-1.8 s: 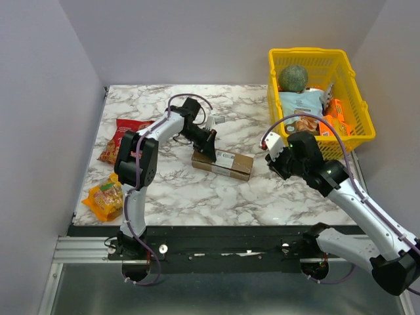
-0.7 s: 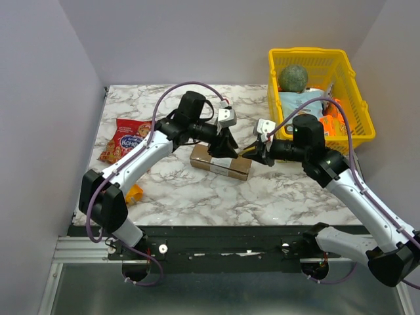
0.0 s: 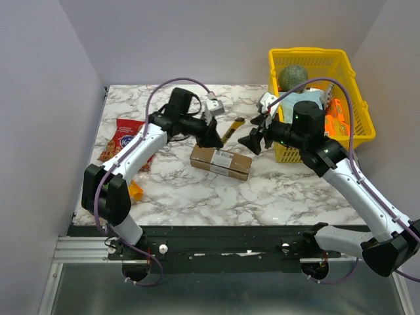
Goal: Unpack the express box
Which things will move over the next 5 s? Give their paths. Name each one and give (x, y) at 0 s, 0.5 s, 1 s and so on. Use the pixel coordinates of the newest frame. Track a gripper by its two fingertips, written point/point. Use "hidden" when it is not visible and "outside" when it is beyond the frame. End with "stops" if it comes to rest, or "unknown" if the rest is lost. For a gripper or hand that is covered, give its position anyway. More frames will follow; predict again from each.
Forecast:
yellow utility knife: (230, 132) (173, 161) (169, 171) stops
robot's left gripper: (223, 143)/(224, 144) (168, 175)/(168, 175) (161, 170)/(169, 171) (184, 129)/(184, 129) (193, 160)/(194, 160) (188, 158)/(191, 162) (200, 140)/(203, 142) (194, 166)/(196, 168) (196, 166)/(197, 168) (223, 154)/(223, 154) (224, 163)/(224, 163)
robot's right gripper: (238, 139)/(249, 122) (234, 129)/(247, 115) (241, 146)/(254, 134) (260, 165)/(260, 165) (240, 148)/(240, 148) (237, 126)/(237, 126) (258, 170)/(258, 170) (243, 150)/(243, 150) (239, 141)/(247, 136) (239, 147)/(248, 143) (234, 155)/(242, 151)

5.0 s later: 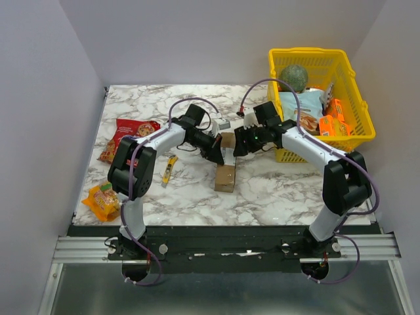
brown cardboard box: (226, 162) (226, 162) (227, 162) (227, 164) (222, 165) (222, 165) (222, 165) (221, 166) (220, 166) (219, 167) (216, 168)
robot's left gripper: (224, 163)/(224, 163) (224, 164)/(224, 164) (223, 165)/(223, 165) (219, 166)/(219, 166) (213, 169)/(213, 169) (213, 169)/(213, 169) (213, 169)/(213, 169) (213, 169)/(213, 169) (212, 169)/(212, 169) (212, 171)/(212, 171) (205, 172)/(205, 172)
robot's right gripper: (234, 154)/(242, 151) (236, 158)/(243, 154) (238, 159)/(246, 154) (245, 162)/(253, 157) (238, 161)/(245, 157) (234, 150)/(241, 148) (237, 156)/(240, 156) (235, 157)/(235, 157) (233, 157)/(237, 156) (231, 155)/(233, 154) (230, 158)/(237, 154)

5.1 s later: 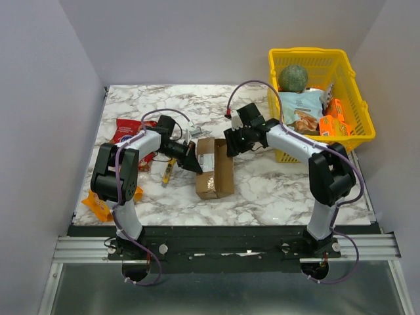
brown cardboard box: (215, 168) (214, 168) (216, 151) (226, 155) (228, 154) (226, 152) (226, 151) (225, 149) (219, 147) (216, 158) (216, 162)
robot's left gripper: (203, 172)/(203, 172) (204, 173)/(204, 173) (191, 173)/(191, 173) (209, 150)/(209, 150) (211, 162)/(211, 162) (202, 162)/(202, 162) (201, 157)/(202, 157) (194, 115)/(198, 123) (192, 126)/(197, 131) (187, 159)/(190, 164) (186, 156)/(191, 161)
robot's right gripper: (228, 155)/(235, 152) (223, 162)/(224, 162) (229, 137)/(229, 137) (235, 141)/(235, 141) (236, 140)/(236, 140) (237, 139)/(237, 139) (237, 135)/(237, 135) (234, 126)/(234, 126) (225, 127)/(225, 127) (214, 137)/(214, 137) (220, 152)/(211, 133)

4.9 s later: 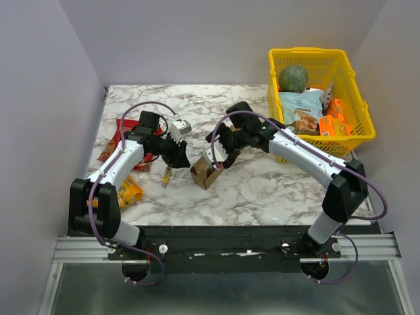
brown cardboard box: (215, 162) (220, 163) (220, 163) (219, 163) (219, 163) (219, 163) (219, 160) (219, 155) (217, 152) (200, 157) (188, 158)
robot's left gripper: (185, 159)/(190, 165) (205, 124)/(217, 141) (194, 134)/(204, 144) (201, 149)/(207, 154) (202, 152)/(207, 155) (204, 158)/(208, 159) (204, 163)/(207, 163) (202, 169)/(206, 169) (190, 165)/(197, 166) (172, 145)/(182, 144) (164, 141)/(179, 139)
robot's right gripper: (219, 154)/(209, 138) (234, 137)/(242, 116) (246, 161)/(250, 157) (242, 176)/(245, 174) (230, 184)/(234, 180) (226, 177)/(233, 180) (223, 168)/(230, 171) (219, 145)/(225, 145) (206, 149)/(211, 146) (184, 159)/(192, 150) (184, 169)/(192, 158)

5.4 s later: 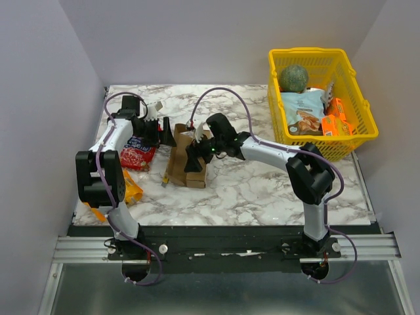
brown cardboard box: (188, 158) (188, 158) (202, 152) (211, 155) (213, 169) (215, 173) (216, 176) (218, 178) (219, 179) (217, 172) (208, 158)
slim white patterned box: hidden hidden hidden (222, 162) (222, 179) (225, 185) (227, 188) (227, 188) (228, 190) (220, 170) (229, 156)
robot's left gripper: (160, 145)/(176, 144) (174, 144)/(175, 145) (190, 130)/(190, 130) (208, 135)/(208, 135) (213, 145)/(213, 145) (214, 146)/(214, 146) (215, 148)/(215, 148) (216, 149)/(216, 149) (217, 150)/(217, 150) (218, 145)/(218, 145) (200, 127)/(200, 127)
robot's right gripper: (185, 171)/(193, 158) (189, 170)/(198, 156) (206, 139)/(211, 120) (219, 161)/(215, 151) (225, 171)/(220, 164) (230, 180)/(223, 173) (237, 188)/(229, 180) (235, 188)/(227, 179) (237, 193)/(229, 185) (226, 177)/(223, 171) (234, 154)/(235, 148)

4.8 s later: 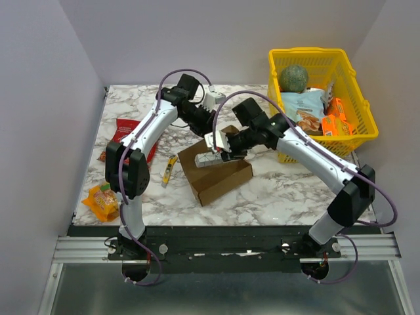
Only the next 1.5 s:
brown cardboard box: (216, 168) (197, 143) stops
slim white patterned box: (215, 158) (249, 153) (246, 157) (246, 157)
robot's left gripper: (213, 139)/(213, 139) (188, 118)/(188, 118) (185, 118)/(194, 120) (180, 97)/(198, 105)
robot's right gripper: (223, 159)/(221, 152) (247, 154)/(252, 151) (238, 157)/(256, 152) (240, 113)/(260, 102)

